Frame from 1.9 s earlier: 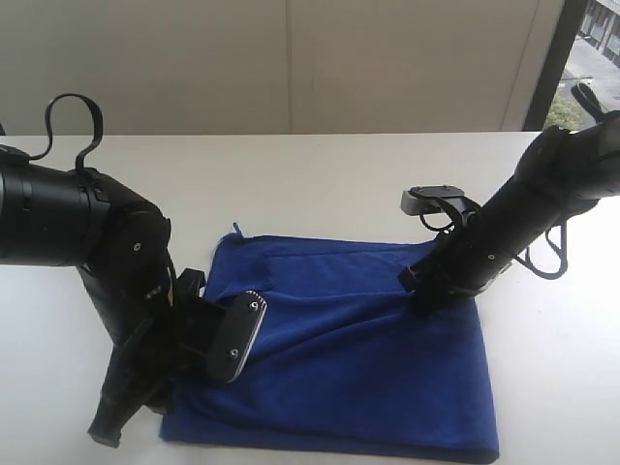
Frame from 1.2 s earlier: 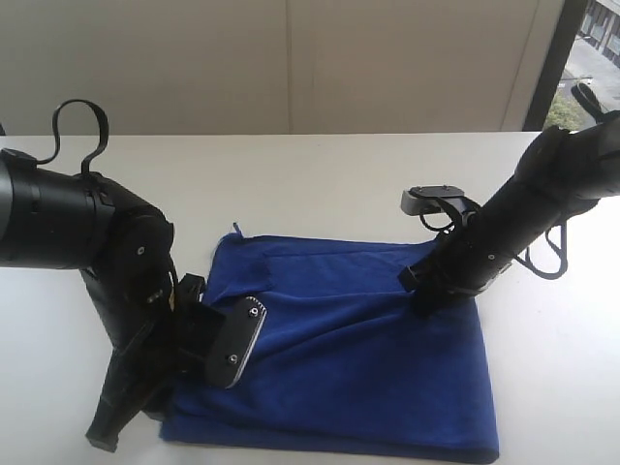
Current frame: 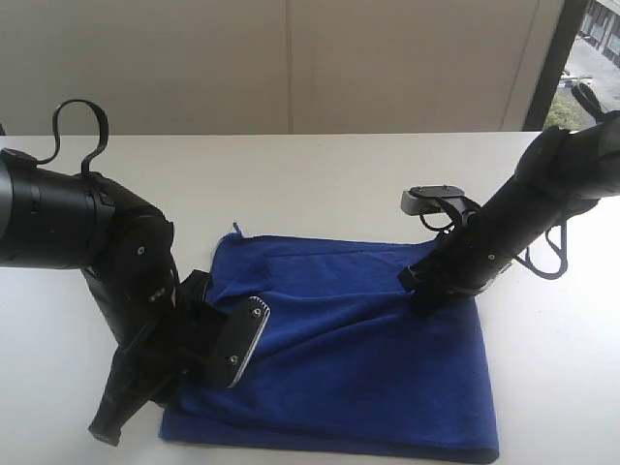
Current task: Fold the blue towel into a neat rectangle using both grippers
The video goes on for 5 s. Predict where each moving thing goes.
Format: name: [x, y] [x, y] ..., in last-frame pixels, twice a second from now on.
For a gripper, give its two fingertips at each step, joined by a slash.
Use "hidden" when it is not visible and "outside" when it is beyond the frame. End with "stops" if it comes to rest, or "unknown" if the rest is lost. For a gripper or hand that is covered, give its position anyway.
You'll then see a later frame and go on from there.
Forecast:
robot's left gripper: [214, 348]/[201, 389] [213, 352]/[197, 392] [210, 360]/[193, 400] [217, 353]/[205, 383] [195, 383]/[192, 390] [198, 374]/[185, 406] [207, 361]/[192, 402] [203, 372]/[197, 390] [200, 372]/[187, 405] [194, 352]/[181, 410] [213, 365]/[215, 368]
robot's right gripper: [414, 317]/[414, 317] [414, 317]/[414, 317] [414, 317]/[414, 317] [414, 317]/[414, 317] [414, 319]/[414, 319] [414, 320]/[414, 320] [414, 320]/[414, 320] [414, 320]/[414, 320] [405, 306]/[418, 303] [391, 262]/[407, 258] [317, 223]/[334, 217]

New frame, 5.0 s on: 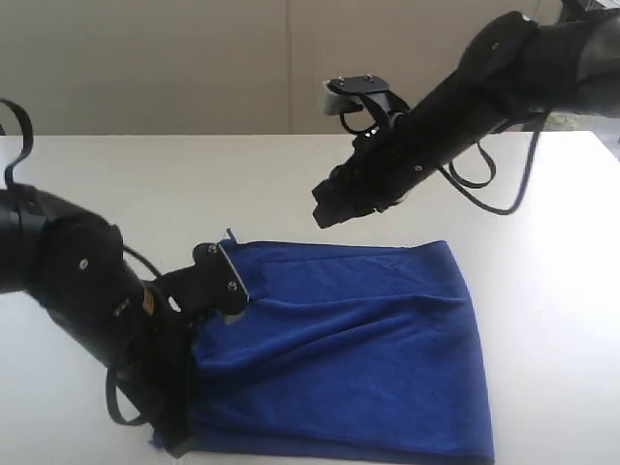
blue towel: [335, 355] [336, 354] [335, 354] [326, 353] [325, 351] [320, 354] [318, 355] [313, 360] [296, 383] [277, 407] [278, 403]
robot's left gripper: [213, 365]/[215, 368] [197, 378]/[199, 381] [193, 387]/[195, 389] [193, 387]/[195, 390] [186, 400]/[188, 403] [185, 384]/[188, 387] [147, 321]/[151, 323] [111, 372]/[114, 374] [97, 380]/[101, 382] [94, 372]/[98, 374] [94, 373]/[98, 375]
robot's right gripper: [317, 223]/[334, 217] [264, 266]/[280, 267] [261, 285]/[278, 283] [242, 288]/[259, 286] [254, 277]/[272, 274] [277, 231]/[293, 223] [365, 294]/[366, 294] [416, 393]/[416, 393] outside outside [270, 334]/[270, 334]

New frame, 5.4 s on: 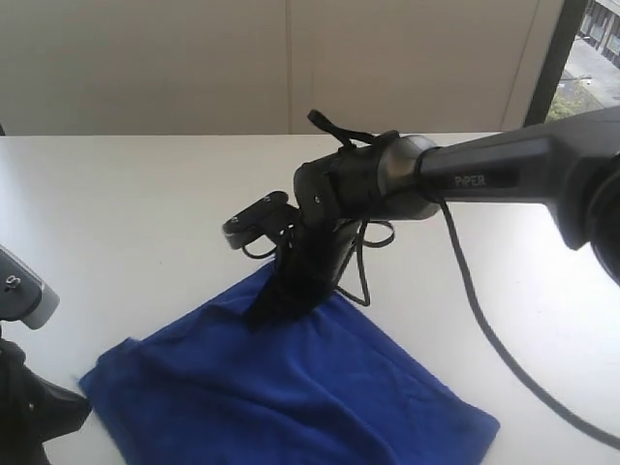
blue towel: [279, 399] [318, 389] [356, 380] [356, 380] [356, 380] [357, 379] [358, 378] [364, 375] stops
robot's left gripper: [94, 373]/[98, 375] [94, 373]/[98, 375] [115, 275]/[119, 276] [200, 218]/[202, 219] [240, 205]/[250, 231] [254, 214]/[264, 239] [262, 260]/[262, 262] [284, 290]/[284, 292] [294, 323]/[294, 325] stops
robot's right gripper: [296, 322]/[297, 322] [399, 307]/[400, 307] [435, 224]/[435, 224] [401, 251]/[401, 251] [385, 270]/[394, 261] [378, 286]/[395, 261] [369, 303]/[384, 276] [382, 280]/[397, 253] [373, 283]/[390, 257] [375, 295]/[387, 276] [376, 279]/[386, 260]

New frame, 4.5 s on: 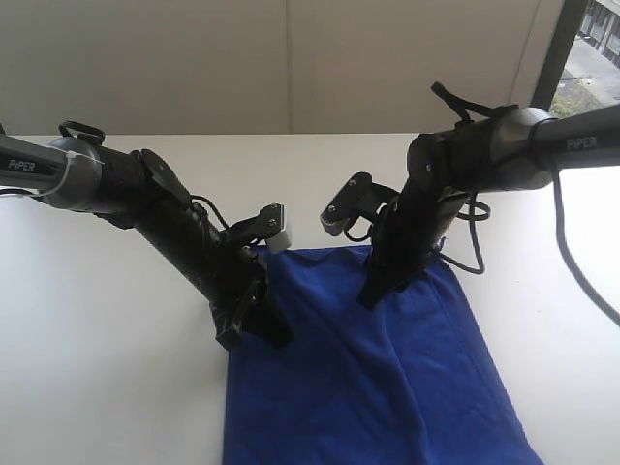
blue towel: [366, 374] [368, 373] [368, 373] [368, 371] [368, 368] [368, 367] [368, 366] [368, 363] stops
robot's left gripper: [293, 323]/[293, 325] [291, 323]/[292, 325] [291, 323]/[292, 325] [291, 323]/[292, 325] [291, 323]/[292, 325] [272, 275]/[280, 310] [250, 211]/[266, 252] [248, 217]/[262, 258] [246, 209]/[261, 250] [245, 206]/[261, 247] [249, 206]/[266, 247]
robot's right gripper: [375, 295]/[387, 276] [376, 279]/[386, 260] [375, 270]/[386, 252] [384, 250]/[384, 249] [398, 221]/[398, 221] [402, 222]/[403, 222] [411, 220]/[412, 219] [425, 204]/[425, 203] [432, 202]/[433, 202] [426, 212]/[427, 211] [432, 203]/[432, 202]

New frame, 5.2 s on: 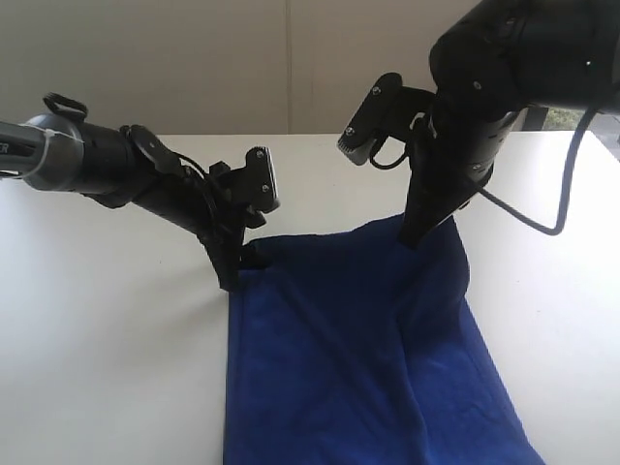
blue towel: [368, 359] [368, 359] [368, 359] [367, 356] [366, 350] [371, 349] [382, 358] [391, 373] [393, 382] [391, 382] [384, 371]
robot's left gripper: [257, 206]/[274, 246] [258, 214]/[274, 253] [260, 219]/[271, 246] [266, 199]/[268, 203] [239, 220]/[240, 223] [226, 221]/[227, 225] [229, 228]/[230, 232] [239, 243]/[240, 247] [199, 266]/[200, 271] [183, 249]/[183, 255] [169, 270]/[170, 276]
robot's right gripper: [433, 204]/[433, 203] [433, 204]/[434, 204] [433, 204]/[434, 204] [435, 203]/[435, 202] [452, 176]/[453, 175] [490, 151]/[490, 150] [548, 184]/[548, 183] [615, 196]/[616, 196] outside outside [602, 213]/[602, 213]

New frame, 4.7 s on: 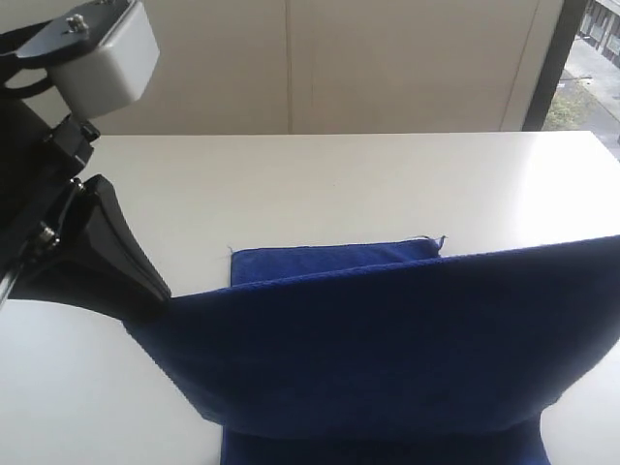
blue towel: [389, 379] [381, 366] [373, 356] [370, 353] [370, 353] [369, 351] [368, 352] [367, 353] [367, 361] [366, 369] [366, 370]
robot's left gripper: [176, 252]/[177, 258] [186, 254]/[187, 259] [208, 219]/[210, 223] [222, 216]/[225, 221] [235, 214]/[237, 218] [240, 202]/[242, 206] [242, 204]/[245, 208] [236, 197]/[239, 201] [240, 213]/[242, 216] [239, 211]/[241, 214] [229, 186]/[252, 229]
robot's right gripper: outside [583, 191]/[583, 190] [533, 185]/[533, 184] [507, 179]/[508, 178] [484, 181]/[484, 180] [474, 187]/[474, 187] [467, 194]/[467, 194] [454, 199]/[454, 199] [446, 209]/[446, 208] [441, 222]/[453, 211] [441, 216]/[462, 198]

